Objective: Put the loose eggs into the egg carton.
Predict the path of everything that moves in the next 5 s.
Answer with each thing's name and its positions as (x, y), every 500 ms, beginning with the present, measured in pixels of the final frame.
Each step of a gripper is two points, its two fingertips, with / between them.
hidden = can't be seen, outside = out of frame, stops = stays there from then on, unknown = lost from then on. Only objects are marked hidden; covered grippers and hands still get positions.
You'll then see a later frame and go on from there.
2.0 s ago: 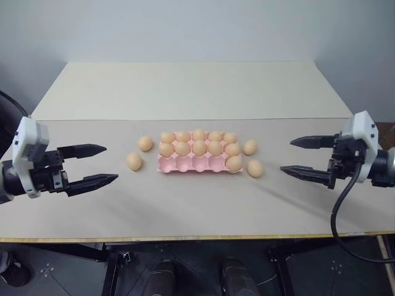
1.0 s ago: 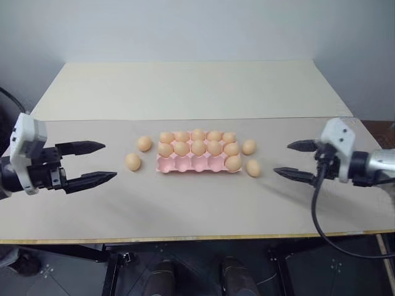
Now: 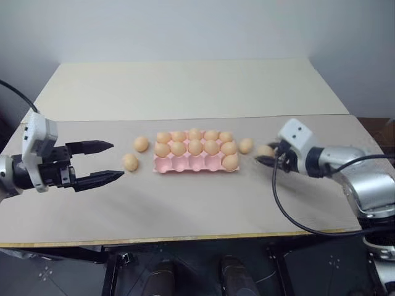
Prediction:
brown egg: (265, 154) (217, 157) (215, 160) (214, 161) (213, 160) (211, 160) (207, 160) (209, 161) (212, 161) stops
brown egg: (246, 146) hidden hidden (247, 146) (245, 146) (244, 145) (240, 127) (210, 136) (202, 153) (197, 162) (197, 162)
brown egg: (130, 162) (130, 162) (131, 162) (131, 162) (129, 163) (127, 163) (122, 165) (124, 164) (128, 162) stops
left gripper: (114, 146)/(125, 173) (114, 145)/(125, 172) (108, 146)/(119, 173) (94, 150)/(106, 176) (99, 149)/(110, 176) (102, 152)/(113, 179) (102, 147)/(115, 175) (102, 145)/(114, 172) (101, 144)/(113, 170) (98, 143)/(112, 166) (109, 147)/(126, 161)
right gripper: (264, 146)/(254, 158) (219, 144)/(208, 161) (239, 142)/(225, 165) (285, 147)/(272, 171) (263, 135)/(252, 158) (247, 136)/(239, 152) (241, 118)/(234, 134) (219, 116)/(210, 137) (226, 117)/(215, 143) (244, 120)/(232, 148) (256, 123)/(242, 150)

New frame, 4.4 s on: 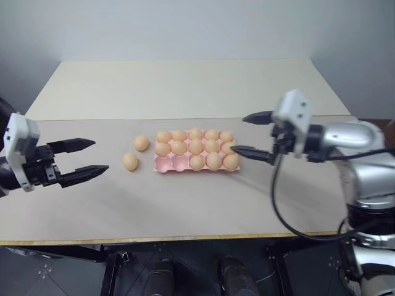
brown egg: (130, 162) (130, 162) (131, 162) (131, 158) (137, 148) (176, 150) (183, 159) stops
left gripper: (96, 142)/(109, 166) (107, 146)/(123, 162) (118, 150)/(138, 158) (125, 155)/(141, 160) (133, 145)/(148, 152) (172, 146)/(186, 155) (180, 147)/(195, 162) (134, 132)/(150, 152) (88, 146)/(106, 167) (104, 136)/(124, 151) (131, 128)/(150, 137)
right gripper: (242, 120)/(230, 147) (253, 122)/(240, 149) (265, 125)/(251, 151) (270, 124)/(254, 150) (271, 122)/(255, 148) (271, 121)/(254, 146) (272, 122)/(255, 147) (272, 123)/(255, 148) (269, 135)/(256, 161) stops

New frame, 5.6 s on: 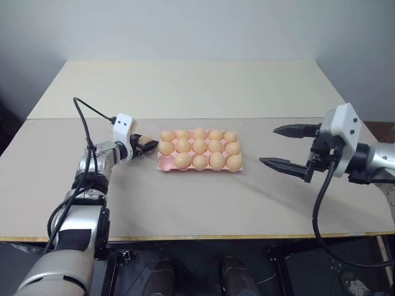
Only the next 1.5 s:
brown egg: (146, 142) (136, 140) (156, 148) (163, 162)
left gripper: (143, 136)/(159, 142) (134, 134)/(149, 140) (159, 140)/(172, 152) (159, 138)/(170, 155)
right gripper: (273, 131)/(259, 159) (276, 125)/(260, 152) stops

